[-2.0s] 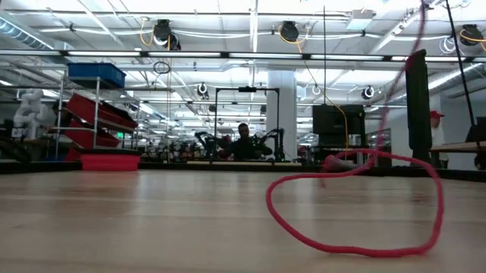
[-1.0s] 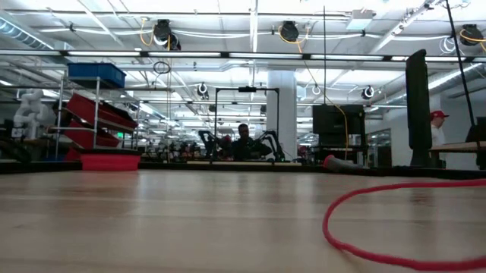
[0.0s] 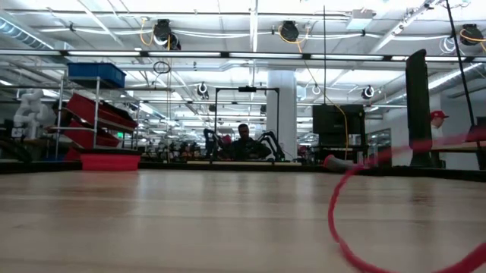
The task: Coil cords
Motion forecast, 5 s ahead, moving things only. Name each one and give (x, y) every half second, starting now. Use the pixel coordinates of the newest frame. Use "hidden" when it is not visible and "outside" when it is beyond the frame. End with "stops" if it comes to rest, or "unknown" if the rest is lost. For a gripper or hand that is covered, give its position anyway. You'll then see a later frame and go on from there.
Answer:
red cord: (410, 205) (270, 144) (338, 171) (334, 182) (334, 184) (334, 186) (334, 188) (334, 188) (336, 187) stops

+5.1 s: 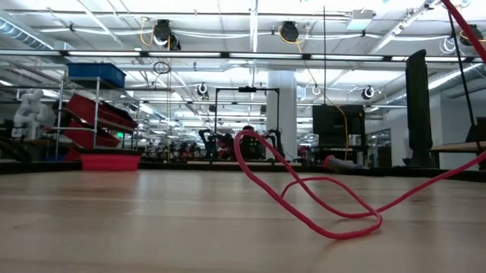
red cord: (338, 184) (338, 183) (337, 185) (333, 184) (332, 177) (362, 135) (402, 38) hidden hidden (395, 167) (412, 172)

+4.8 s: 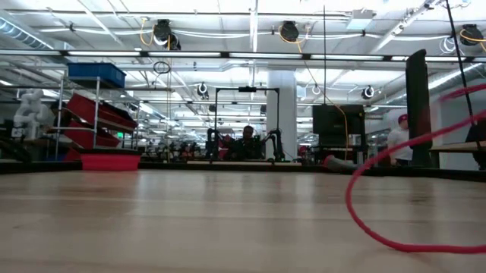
red cord: (418, 171) (402, 174) (418, 174) (421, 167) (443, 153) (455, 174) (457, 198) (472, 176) hidden (478, 197) hidden

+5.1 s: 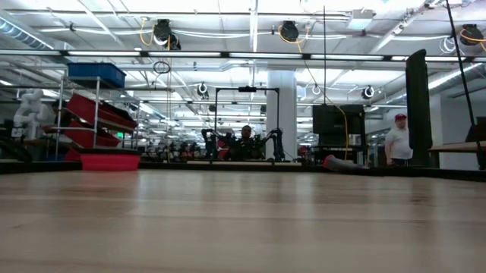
red cord: hidden hidden (399, 28) (399, 24) (399, 19) (397, 25) (397, 17) (387, 35) (385, 53) (388, 57) (396, 52)

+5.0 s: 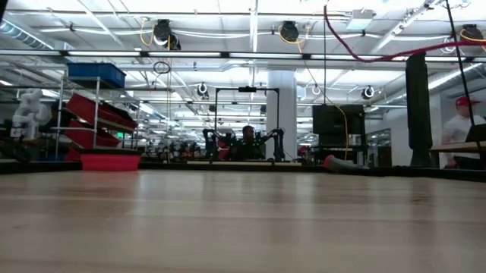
red cord: (396, 52) (410, 13) (389, 37) (396, 33) (381, 23) (373, 27) (369, 41) (370, 36) (375, 31) (349, 65) (341, 70)

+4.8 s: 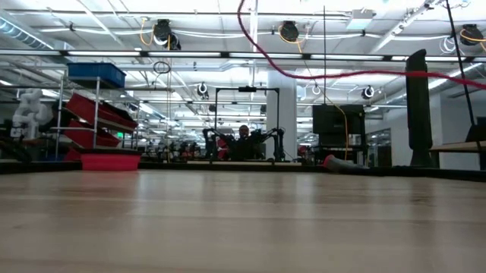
red cord: (340, 73) (343, 66) (341, 70) (340, 72) (339, 73) (336, 77) (337, 77) (325, 90) (320, 116) (316, 121) (312, 124)

